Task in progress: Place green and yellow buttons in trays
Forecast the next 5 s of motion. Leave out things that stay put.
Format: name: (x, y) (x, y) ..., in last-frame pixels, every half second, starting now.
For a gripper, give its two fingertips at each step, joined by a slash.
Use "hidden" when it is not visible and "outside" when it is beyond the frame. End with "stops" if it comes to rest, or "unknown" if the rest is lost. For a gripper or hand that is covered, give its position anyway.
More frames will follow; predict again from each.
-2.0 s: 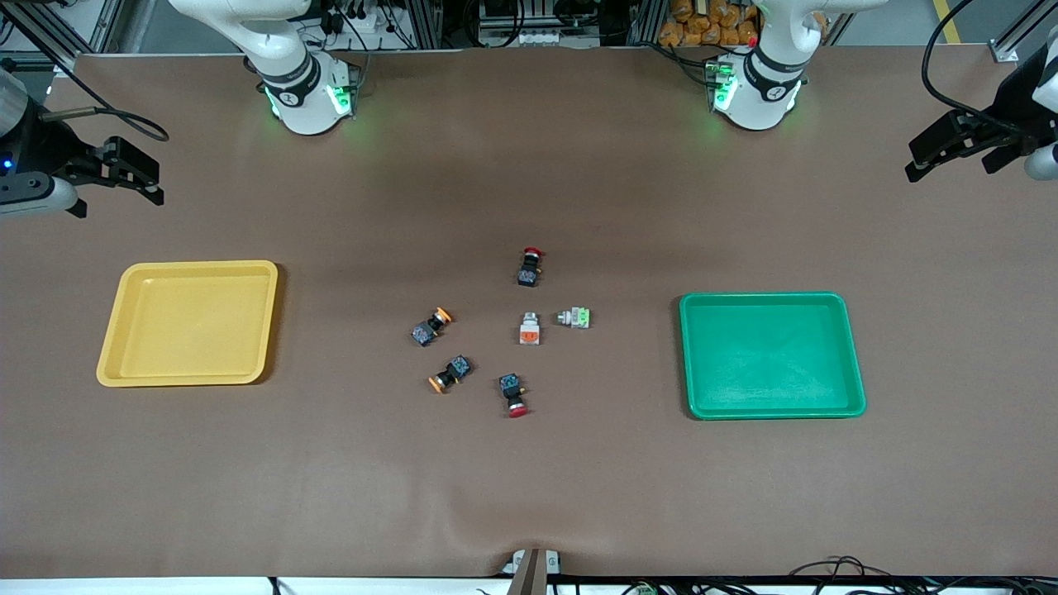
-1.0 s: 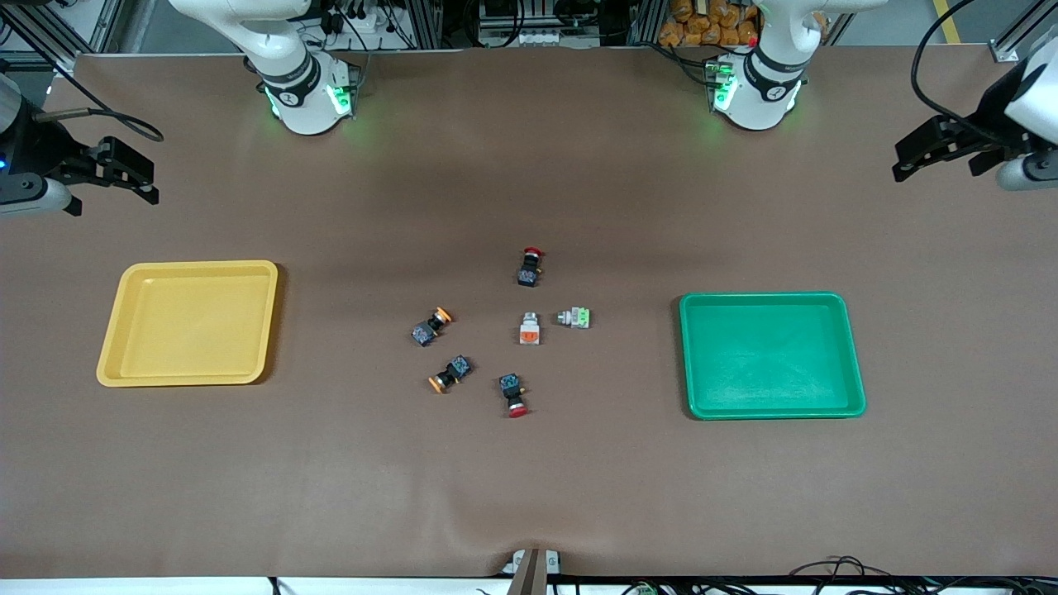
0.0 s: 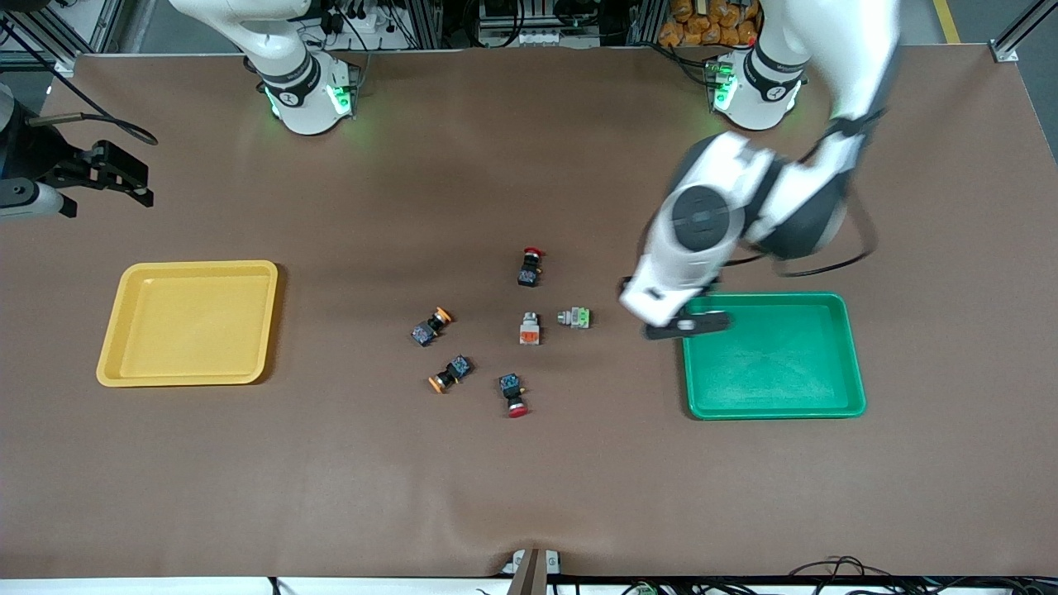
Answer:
robot's left gripper: (638, 298)/(689, 290) (557, 304)/(601, 297) (541, 316)/(584, 313) (546, 319)/(589, 318) (551, 320)/(593, 321) (553, 316)/(595, 317) (558, 317)/(588, 318) (560, 323)/(589, 323) (624, 341)/(657, 337) (716, 347)/(750, 342) (765, 353)/(798, 347)
robot's right gripper: (79, 211)/(149, 201) (75, 220)/(143, 211) (71, 246)/(134, 242) (84, 288)/(141, 287) (112, 283)/(161, 300) (180, 290)/(220, 319) (283, 299)/(311, 340) (322, 298)/(346, 341) (392, 299)/(413, 340) (403, 314)/(424, 352) (409, 315)/(435, 349)

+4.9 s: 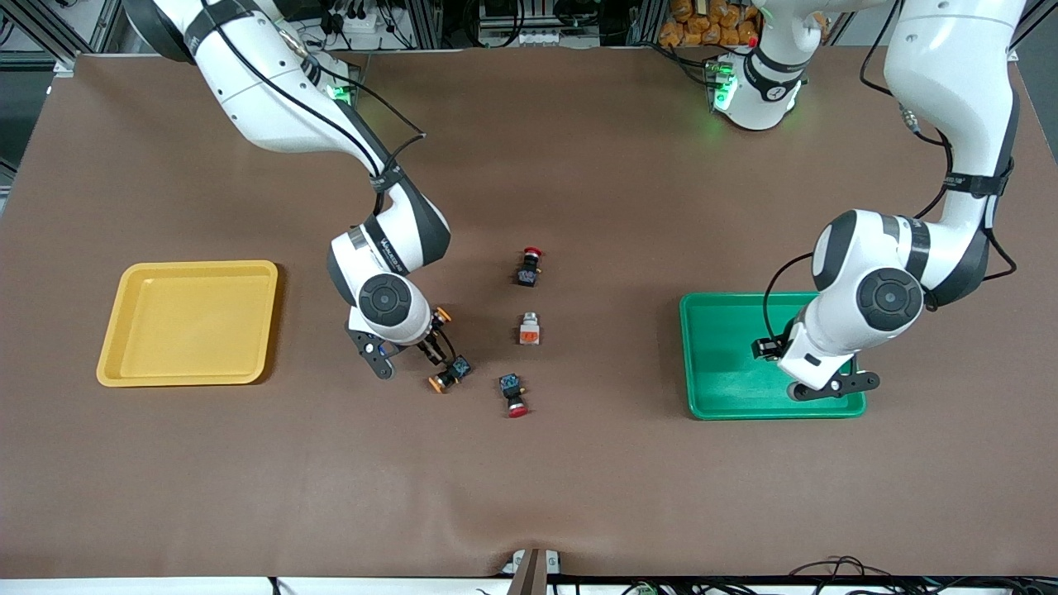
black button with yellow cap: (430, 327) (419, 327) (408, 326) (385, 326) (303, 327) (222, 329) (187, 321) (172, 316) stops
robot's left gripper: (764, 353)/(797, 346) (775, 356)/(807, 351) (769, 355)/(817, 350) (684, 332)/(732, 331) (565, 315)/(612, 320) (510, 314)/(555, 318) (510, 328)/(552, 332) (520, 334)/(538, 336) (539, 345)/(559, 345) (608, 345)/(631, 346) (723, 351)/(745, 356)
robot's right gripper: (409, 315)/(434, 350) (420, 320)/(438, 342) (422, 324)/(433, 338) (376, 323)/(390, 337) (286, 326)/(303, 338) (221, 323)/(240, 332) (172, 320)/(189, 325) (165, 316)/(182, 319) (164, 316)/(185, 320) (156, 311)/(195, 320) (187, 307)/(225, 323)

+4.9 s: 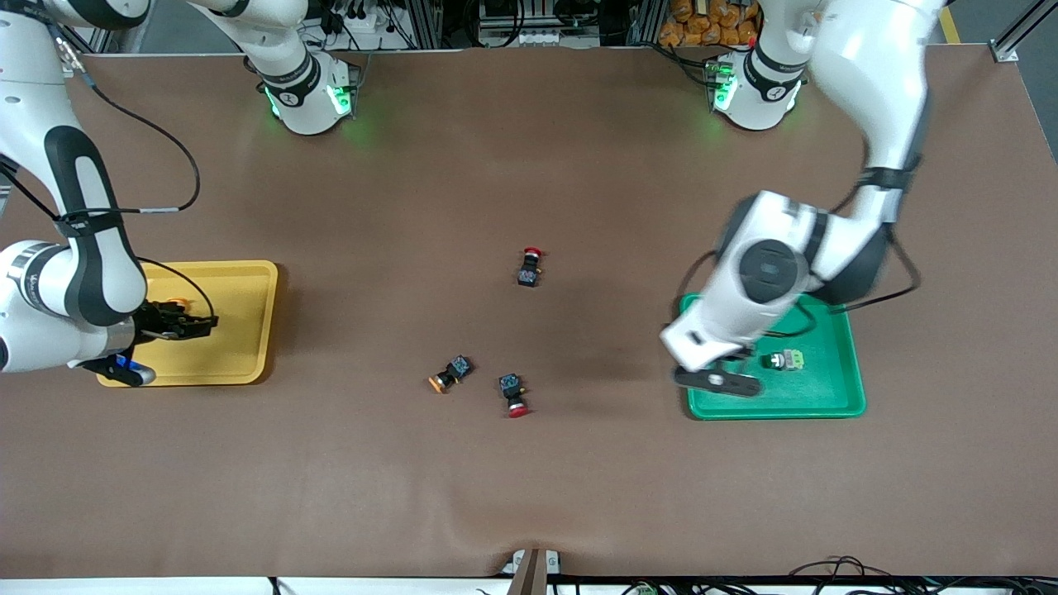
black button with yellow cap: (450, 374) (450, 374) (450, 374) (450, 374) (450, 374) (450, 374) (446, 375) (409, 372) (356, 364) (297, 353) (250, 325)
robot's left gripper: (686, 353)/(709, 356) (792, 342)/(813, 348) (827, 334)/(847, 341) (814, 336)/(834, 338) (813, 337)/(833, 340) (813, 338)/(833, 340) (805, 337)/(849, 342) (820, 341)/(869, 348) (841, 308)/(897, 316) (883, 261)/(950, 267) (926, 216)/(1004, 221)
robot's right gripper: (177, 306)/(215, 320) (226, 308)/(264, 330) (304, 308)/(339, 339) (369, 326)/(399, 361) (423, 344)/(450, 378) (436, 359)/(460, 389) (450, 368)/(461, 382) (414, 358)/(427, 373) (348, 354)/(363, 368) (291, 343)/(308, 353) (243, 317)/(262, 325)

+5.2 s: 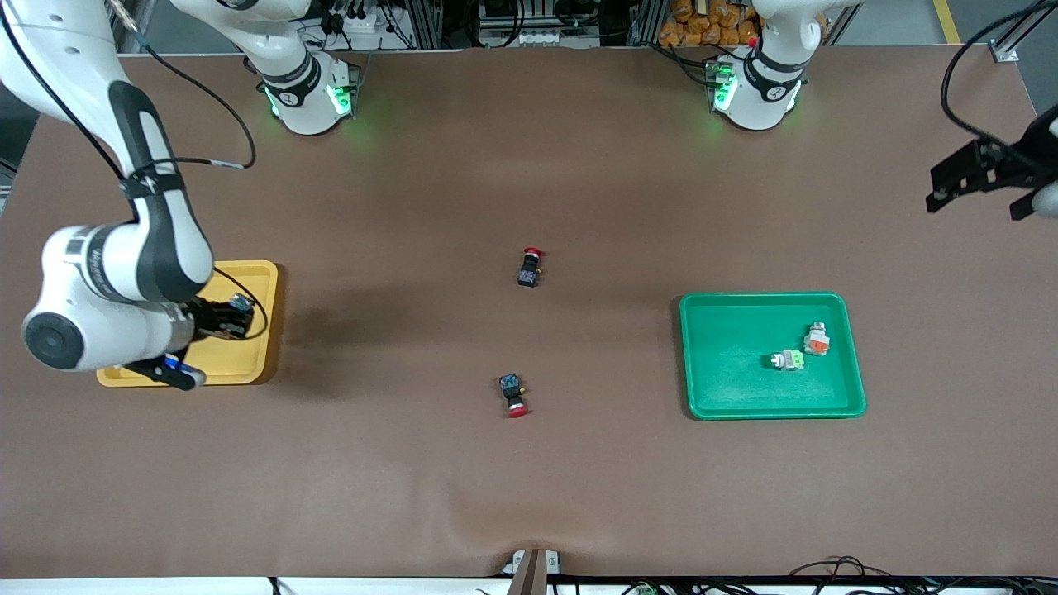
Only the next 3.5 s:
robot's left gripper: (928, 204)/(1006, 210) (933, 177)/(1014, 182) (892, 188)/(969, 190) (885, 188)/(958, 183) (900, 184)/(973, 177) (902, 184)/(975, 177) (906, 181)/(978, 171) (899, 179)/(966, 163)
robot's right gripper: (229, 307)/(249, 314) (223, 309)/(241, 313) (217, 315)/(234, 317) (216, 313)/(240, 317) (177, 320)/(219, 324) (132, 343)/(183, 344) (88, 338)/(148, 337) (61, 248)/(132, 245)

